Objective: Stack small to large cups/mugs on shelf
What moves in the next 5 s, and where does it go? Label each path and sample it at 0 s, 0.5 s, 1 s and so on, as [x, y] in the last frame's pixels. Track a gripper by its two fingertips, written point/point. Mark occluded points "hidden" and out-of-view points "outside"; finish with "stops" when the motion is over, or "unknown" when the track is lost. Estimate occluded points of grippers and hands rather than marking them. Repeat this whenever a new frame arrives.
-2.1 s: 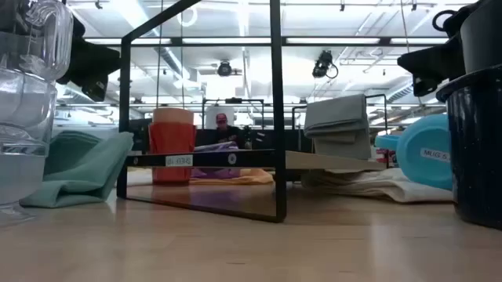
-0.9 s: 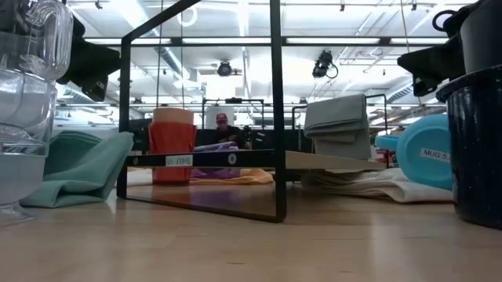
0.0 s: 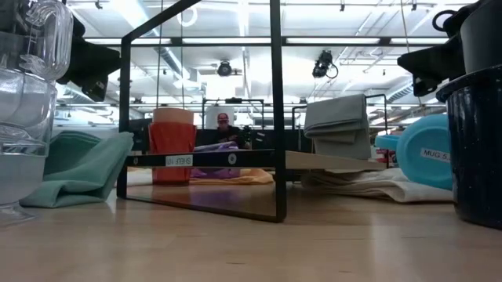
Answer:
robot's left gripper: [127, 64]/[121, 58] [127, 64]/[121, 58] [127, 65]/[121, 58] [127, 65]/[121, 57] [127, 64]/[121, 58] [127, 64]/[121, 58] [128, 64]/[122, 57] [130, 64]/[125, 59] outside outside outside
robot's right gripper: [400, 61]/[397, 63] [400, 61]/[397, 63] [400, 61]/[397, 63] [400, 61]/[397, 63] [400, 61]/[397, 63] [400, 61]/[397, 63] [400, 61]/[397, 63] [400, 61]/[396, 63] [399, 56]/[396, 58] [399, 37]/[396, 40] [405, 0]/[402, 5]

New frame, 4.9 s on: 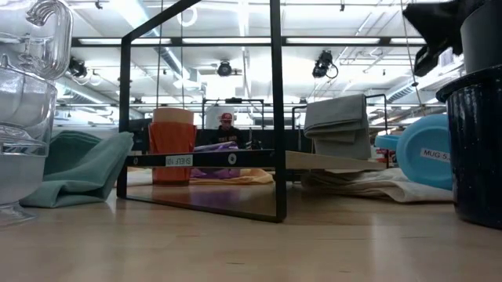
robot's left gripper: outside outside outside outside outside outside outside [195, 33]/[197, 31] [195, 74]/[196, 72] [198, 79]/[197, 75] [201, 72]/[202, 67]
robot's right gripper: [403, 10]/[400, 14] outside outside outside outside outside outside outside outside stops

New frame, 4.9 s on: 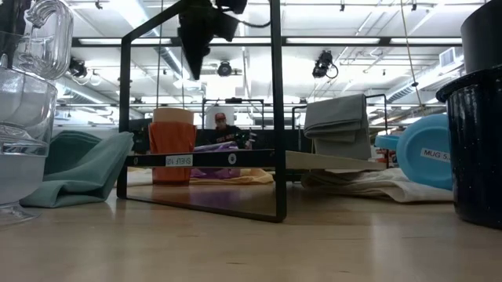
robot's left gripper: [196, 79]/[196, 75] outside [223, 54]/[223, 49] [176, 95]/[177, 91] [163, 104]/[164, 100] [155, 117]/[161, 110] [165, 123]/[172, 117] [168, 122]/[175, 117] [168, 122]/[174, 117] [168, 123]/[174, 117] [170, 136]/[174, 133]

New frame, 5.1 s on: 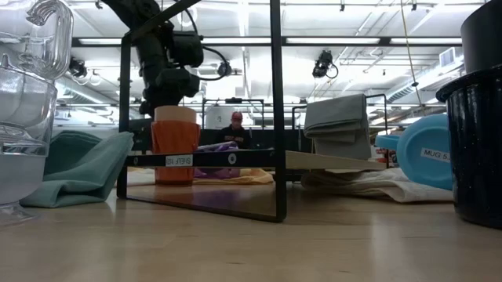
peach plastic cup: [175, 142] [176, 135] [178, 125] [174, 127] [176, 125] [174, 142] [171, 136] [171, 123] [175, 96] [172, 90] [187, 72]
translucent orange faceted cup: [175, 152] [177, 146] [179, 136] [175, 139] [177, 135] [173, 152] [171, 151] [171, 151] [179, 152] [172, 152] [172, 152]
robot's left gripper: [172, 136]/[175, 133] [174, 132]/[174, 131] [176, 122]/[177, 121] [174, 122]/[175, 121] [174, 122]/[175, 121] [174, 122]/[175, 121] [170, 123]/[170, 122] [178, 107]/[178, 107] [172, 84]/[172, 84] [172, 83]/[172, 82] [183, 55]/[183, 55]

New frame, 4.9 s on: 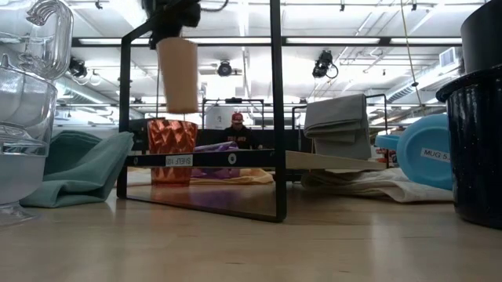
peach plastic cup: [179, 75] [218, 60] [247, 61] [280, 50] [310, 49] [331, 51] [343, 68] [336, 82] [335, 85] [334, 87] [307, 104]
robot's left gripper: [179, 63]/[179, 63] [214, 49]/[214, 49] [240, 51]/[241, 50] [268, 44]/[269, 44] [292, 42]/[292, 42] [320, 36]/[320, 35] [323, 62]/[323, 61] [315, 72]/[315, 72] [319, 69]/[320, 68] [316, 72]/[317, 72] [290, 91]/[290, 90]

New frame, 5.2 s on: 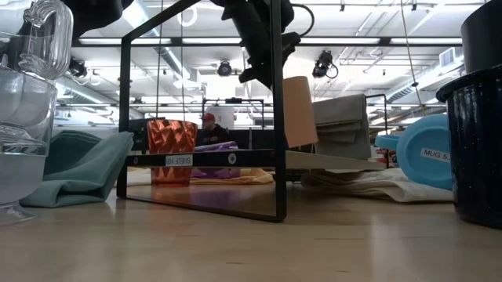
peach plastic cup: [294, 112] [290, 114] [288, 117] [291, 125] [293, 124] [291, 127] [290, 128] [293, 128] [295, 127] stops
robot's left gripper: [283, 94]/[283, 94] [281, 95]/[282, 95] [273, 104]/[274, 104] [278, 110]/[279, 110] [281, 106]/[282, 106] [280, 106]/[283, 104] [280, 106]/[284, 103] [284, 104]/[288, 101] [285, 103]/[289, 100] [287, 102]/[291, 99] [287, 102]/[293, 98]

